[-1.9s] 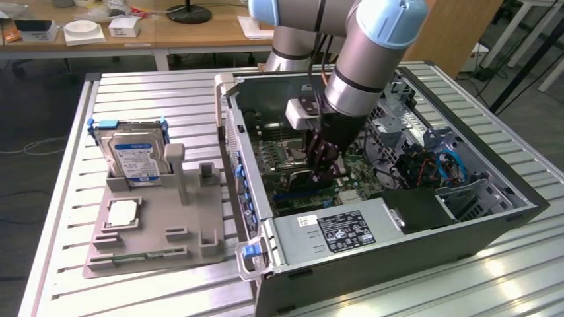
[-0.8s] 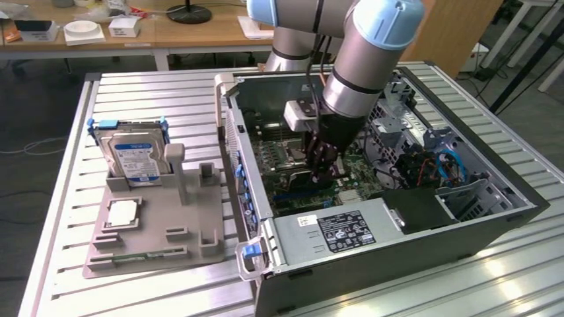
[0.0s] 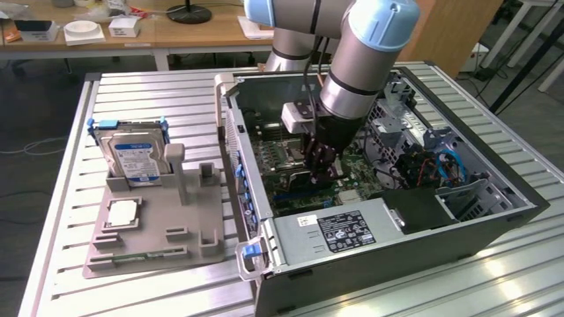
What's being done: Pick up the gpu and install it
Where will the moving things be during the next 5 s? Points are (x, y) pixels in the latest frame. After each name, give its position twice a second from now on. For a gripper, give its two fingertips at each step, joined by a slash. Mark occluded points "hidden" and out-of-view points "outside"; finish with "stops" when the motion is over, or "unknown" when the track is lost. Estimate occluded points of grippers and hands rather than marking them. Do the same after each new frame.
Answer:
gripper: (305, 179)/(309, 187) (305, 179)/(309, 187) (305, 179)/(309, 187) (305, 179)/(309, 187) (303, 175)/(311, 190) (303, 171)/(312, 192) (304, 166)/(314, 186) (305, 160)/(316, 180) (306, 156)/(317, 176) (308, 159)/(315, 173) (309, 163)/(313, 169)

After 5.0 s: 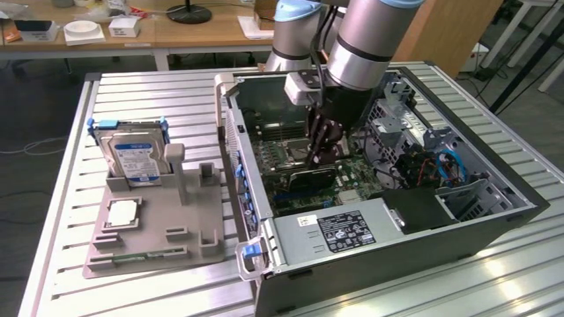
gripper: (309, 163)/(313, 169) (311, 166)/(311, 166) (311, 166)/(311, 166) (311, 166)/(311, 166) (311, 166)/(311, 166) (307, 169)/(307, 169) (302, 173)/(302, 173) stops

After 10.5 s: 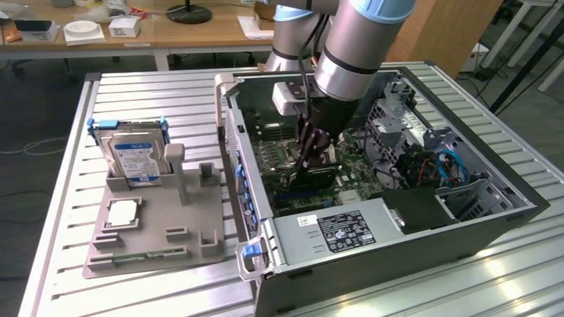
gripper: (301, 171)/(301, 171) (301, 171)/(301, 171) (301, 171)/(301, 172) (301, 172)/(301, 172) (300, 173)/(301, 173) (301, 172)/(301, 172) (300, 167)/(300, 167) (288, 169)/(289, 169) (277, 169)/(277, 170) (266, 169)/(266, 170) (261, 168)/(261, 169)

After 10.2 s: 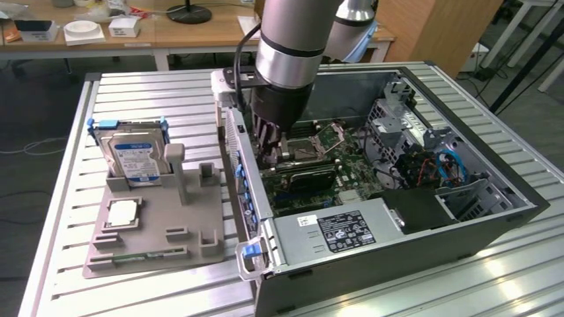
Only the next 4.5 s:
gripper: (263, 167)/(263, 167) (263, 163)/(263, 164) (261, 161)/(261, 162) (260, 163)/(260, 164) (260, 165)/(260, 165) (260, 167)/(260, 167) (261, 168)/(261, 169) (269, 168)/(269, 168) (277, 167)/(278, 168) (287, 167)/(287, 167)

